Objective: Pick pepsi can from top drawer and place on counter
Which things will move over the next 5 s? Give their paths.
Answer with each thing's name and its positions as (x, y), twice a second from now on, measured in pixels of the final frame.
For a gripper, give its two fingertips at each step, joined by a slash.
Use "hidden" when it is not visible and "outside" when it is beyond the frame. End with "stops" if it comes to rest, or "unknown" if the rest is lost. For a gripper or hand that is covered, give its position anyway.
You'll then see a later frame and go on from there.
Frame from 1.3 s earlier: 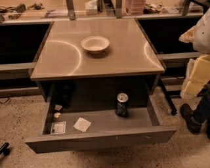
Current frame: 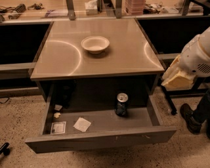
robot gripper: (162, 85)/(163, 78) (152, 87)/(153, 83) (149, 88)/(150, 84) (145, 97)/(146, 93) (139, 102)/(140, 98) (135, 103)/(137, 97) (130, 108)/(135, 93) (125, 112)/(133, 88) (120, 114)/(128, 87) (117, 113)/(122, 90) (116, 108)/(121, 94)

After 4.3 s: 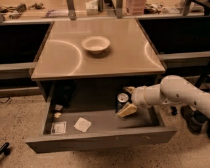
blue pepsi can: (121, 105) (121, 105) (121, 103) (120, 99) (119, 95) (120, 85) (121, 76) (122, 64) (124, 52) (124, 50) (123, 50)
robot gripper: (117, 115)/(123, 89) (116, 110)/(121, 92) (115, 105)/(120, 91) (115, 101)/(118, 87) (114, 97)/(116, 82) (115, 88)/(118, 72) (115, 78)/(120, 62) (115, 65)/(120, 49) (118, 52)/(122, 36) (118, 50)/(122, 36) (117, 49)/(122, 36)

